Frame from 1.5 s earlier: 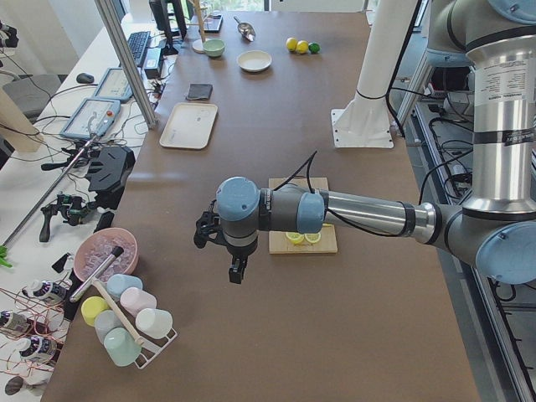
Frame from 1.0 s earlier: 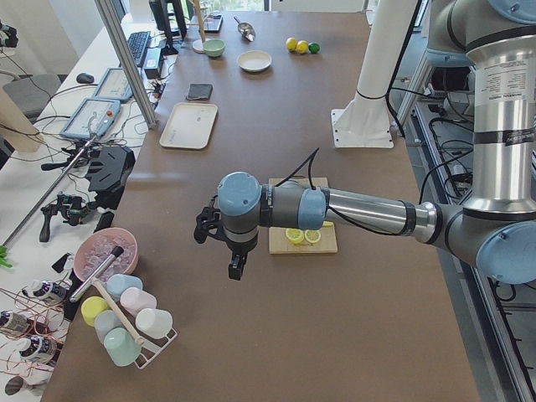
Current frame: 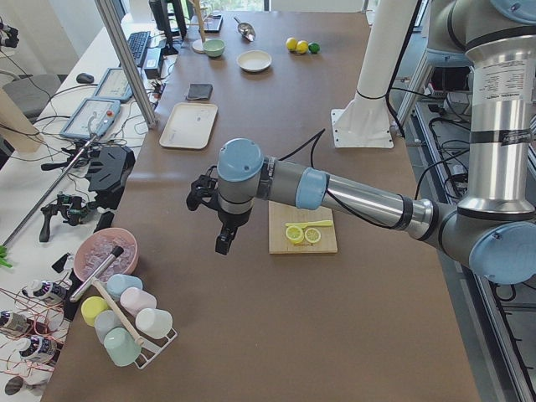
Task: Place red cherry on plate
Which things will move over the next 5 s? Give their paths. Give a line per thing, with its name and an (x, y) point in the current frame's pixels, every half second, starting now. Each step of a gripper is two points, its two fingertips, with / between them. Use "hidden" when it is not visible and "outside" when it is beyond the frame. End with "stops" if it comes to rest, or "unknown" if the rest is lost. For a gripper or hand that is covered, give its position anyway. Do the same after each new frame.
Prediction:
cream round plate: (254, 61) (254, 61) (254, 61) (254, 61) (254, 61) (254, 61) (254, 61) (252, 66) (249, 72) (246, 78) (253, 98)
robot's left gripper: (225, 250)/(238, 223) (209, 240)/(226, 213) (208, 244)/(226, 218) (210, 248)/(228, 222) stops
robot's right gripper: outside outside outside (264, 17)/(263, 12) (258, 40)/(259, 35) (256, 53)/(258, 49) (260, 53)/(261, 51) (260, 52)/(260, 52) (255, 53)/(255, 53) (251, 67)/(251, 67) (261, 94)/(262, 93)

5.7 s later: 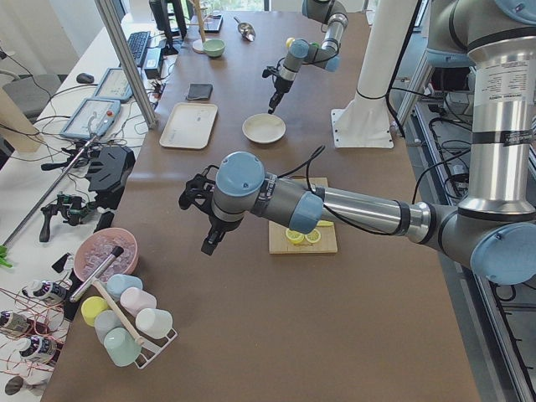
dark red cherry pair: hidden hidden hidden (286, 193) (286, 193) (286, 193) (287, 192) (287, 189) (280, 171) (269, 145) (263, 130)
robot's left gripper: (210, 248)/(227, 221) (216, 234)/(228, 206) (240, 207)/(245, 181) (261, 197)/(265, 174) (283, 193)/(285, 173) (287, 196)/(289, 182) (289, 194)/(290, 184) (289, 187)/(290, 185) (285, 167)/(286, 165) (271, 135)/(271, 133) (261, 124)/(261, 121)
robot's right gripper: (268, 112)/(269, 111) (256, 96)/(262, 90) (247, 64)/(251, 57) (246, 33)/(248, 26) (250, 16)/(250, 9) (251, 13)/(251, 6) stops

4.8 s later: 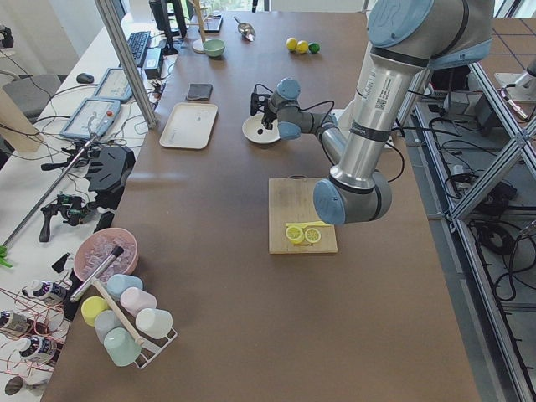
robot's left gripper: (264, 124)/(264, 123) (260, 127)/(260, 116) (256, 129)/(255, 111) (226, 147)/(233, 131) (212, 209)/(219, 187) (230, 263)/(236, 235) (245, 292)/(250, 262) (248, 300)/(252, 269) stops
robot's right gripper: (252, 11)/(253, 4) (254, 12)/(255, 5) (261, 9)/(260, 2) (270, 4)/outside (273, 3)/outside stops

